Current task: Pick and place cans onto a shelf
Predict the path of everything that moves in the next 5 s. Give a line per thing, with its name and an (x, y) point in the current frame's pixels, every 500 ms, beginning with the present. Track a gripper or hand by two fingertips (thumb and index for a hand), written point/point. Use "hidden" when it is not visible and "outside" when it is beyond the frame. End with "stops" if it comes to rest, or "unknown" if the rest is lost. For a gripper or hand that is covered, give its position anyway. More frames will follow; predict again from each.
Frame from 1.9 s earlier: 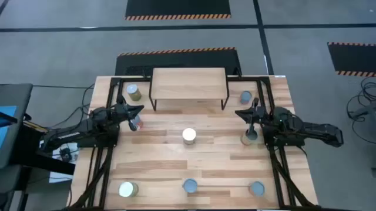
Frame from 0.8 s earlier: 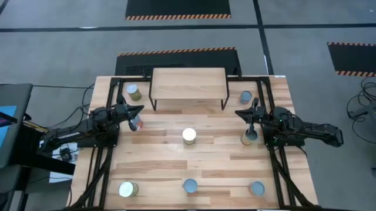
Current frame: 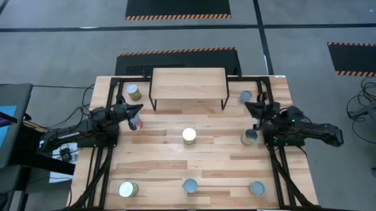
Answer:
small pink can with blue lid: (245, 97) (245, 97) (245, 97) (245, 97) hidden hidden hidden hidden (204, 60) hidden hidden
robot's right gripper: (246, 103)/(246, 101) (247, 89)/(247, 89) (243, 99)/(244, 98) (241, 100)/(245, 98) (241, 102)/(245, 99) (243, 99)/(244, 99) (246, 91)/(246, 90) (227, 61)/(228, 61) (197, 66)/(197, 66) (198, 73)/(198, 73) (197, 74)/(198, 72)

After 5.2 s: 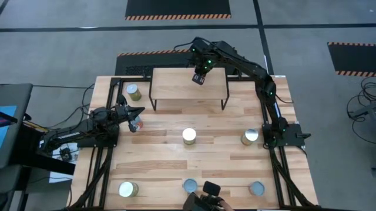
robot's left gripper: (145, 108)/(145, 108) (145, 110)/(145, 110) (146, 112)/(146, 112) (139, 99)/(139, 99) (136, 93)/(136, 93) (134, 93)/(135, 96) (133, 90)/(135, 94) (134, 88)/(136, 93) (134, 88)/(136, 91) (134, 89)/(134, 89) (130, 86)/(130, 86)
robot's right gripper: (197, 74)/(198, 72) (194, 70)/(194, 69) (180, 89)/(180, 89) (190, 117)/(190, 117) (202, 133)/(202, 133) (204, 138)/(204, 138) stops

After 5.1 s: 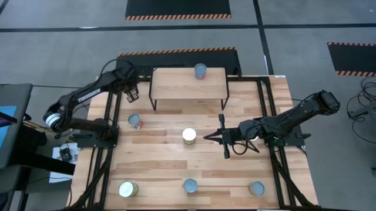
olive-gold can with silver lid: (130, 90) (122, 83) (135, 96) (153, 119) (162, 137) (164, 140) stops
robot's left gripper: (129, 85)/(129, 85) (114, 82)/(114, 82) (127, 95)/(127, 95) (149, 128)/(149, 128) (159, 141)/(159, 141) (161, 143)/(161, 143) (161, 143)/(161, 143) (162, 144)/(162, 144) (166, 141)/(165, 143) (162, 144)/(161, 147) (151, 138)/(151, 138)
robot's right gripper: (204, 139)/(204, 138) (204, 138)/(203, 138) (204, 138)/(203, 138) (204, 139)/(204, 139) (204, 140)/(204, 140) (204, 140)/(204, 140) (204, 140)/(204, 140) (204, 140)/(204, 140) (204, 140)/(204, 140) (200, 146)/(200, 146) (179, 144)/(178, 140)

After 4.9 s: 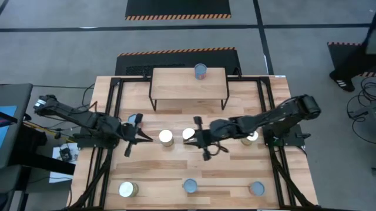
olive-gold can with silver lid: (166, 138) (166, 138) (166, 138) (166, 138) (166, 138) (166, 137) (169, 135) (174, 130) (196, 105) (215, 81) (219, 72)
robot's left gripper: (153, 140)/(153, 140) (149, 134)/(149, 134) (149, 133)/(149, 133) (149, 132)/(149, 132) (149, 132)/(149, 132) (149, 132)/(149, 132) (149, 132)/(149, 132) (149, 132)/(149, 132) (149, 131)/(149, 132) (147, 136)/(147, 136) (150, 126)/(150, 126)
robot's right gripper: (182, 144)/(182, 141) (170, 148)/(168, 140) (167, 146)/(164, 141) (166, 144)/(164, 138) (168, 142)/(166, 138) (169, 141)/(167, 137) (169, 138)/(169, 137) (172, 134)/(172, 134) (202, 98)/(202, 98) (215, 88)/(215, 88) (222, 74)/(222, 74)

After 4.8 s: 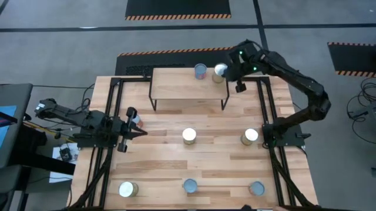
operator's hand: outside (267, 208)/(270, 197) (263, 208)/(265, 198) (258, 209)/(257, 201) outside outside outside outside outside outside outside
robot's left gripper: (148, 132)/(148, 133) (151, 123)/(151, 123) (151, 122)/(151, 122) (151, 122)/(151, 122) (153, 123)/(153, 123) (157, 129)/(157, 129) (167, 137)/(167, 137) (177, 139)/(176, 144) (174, 146)/(174, 146) (167, 142)/(167, 142) (164, 140)/(164, 140)
robot's right gripper: (221, 77)/(221, 77) (220, 73)/(220, 72) (217, 73)/(217, 72) (218, 72)/(217, 69) (217, 76)/(217, 76) (206, 105)/(206, 105) (199, 133)/(199, 133) (193, 141)/(193, 141) (189, 146)/(189, 141) (189, 144)/(188, 140) (189, 142)/(188, 136)

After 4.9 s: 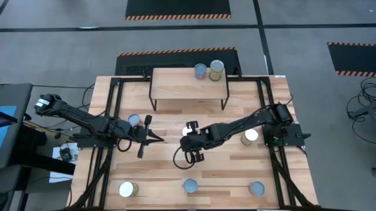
olive-gold can with silver lid: (189, 135) (189, 134) (189, 133) (189, 132) (188, 129) (185, 109) (181, 77) (182, 72) stops
robot's left gripper: (164, 140)/(164, 140) (164, 140)/(164, 140) (162, 137)/(162, 137) (156, 132)/(156, 132) stops
robot's right gripper: (187, 143)/(187, 137) (189, 140)/(189, 135) (189, 139)/(189, 135) (190, 136)/(189, 133) (191, 133)/(191, 133) (182, 117)/(181, 117) (185, 79)/(185, 78) (185, 73)/(185, 73) (186, 71)/(186, 70) (184, 72)/(184, 72) (183, 72)/(183, 72)

